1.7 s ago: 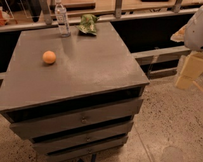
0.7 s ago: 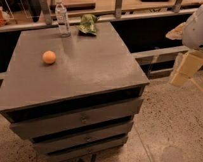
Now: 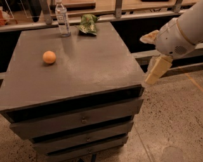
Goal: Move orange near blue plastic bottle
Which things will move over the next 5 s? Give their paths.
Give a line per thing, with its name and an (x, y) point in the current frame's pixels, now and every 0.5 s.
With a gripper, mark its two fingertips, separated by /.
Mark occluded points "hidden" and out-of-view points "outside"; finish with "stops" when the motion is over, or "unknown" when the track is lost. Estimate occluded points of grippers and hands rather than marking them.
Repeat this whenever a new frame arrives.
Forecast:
robot gripper with yellow fingers: (144, 86)/(140, 39) (137, 88)/(136, 46) (124, 83)/(126, 44) (106, 76)/(111, 40) (82, 69)/(91, 38) (73, 72)/(85, 41) (64, 74)/(78, 44) (56, 75)/(72, 45) (49, 72)/(65, 42) (45, 71)/(60, 43) (44, 67)/(55, 46)

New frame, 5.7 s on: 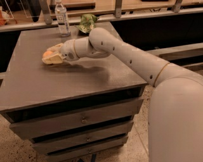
orange: (49, 57) (58, 52) (69, 45) (75, 39) (77, 37) (75, 36) (72, 34) stops
robot gripper with yellow fingers: (43, 60)/(48, 50) (52, 55)/(57, 45) (63, 48)/(69, 37) (68, 42)/(76, 32) (69, 39)/(78, 30) (68, 37)/(76, 30) (65, 35)/(74, 28) stops

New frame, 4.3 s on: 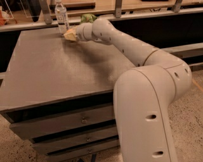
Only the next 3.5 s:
robot gripper with yellow fingers: (65, 35)/(73, 28) (65, 34)/(73, 27) (65, 34)/(73, 27) (64, 35)/(77, 26) (60, 41)/(83, 22) (64, 40)/(89, 21) (74, 39)/(99, 18) (80, 38)/(107, 16)

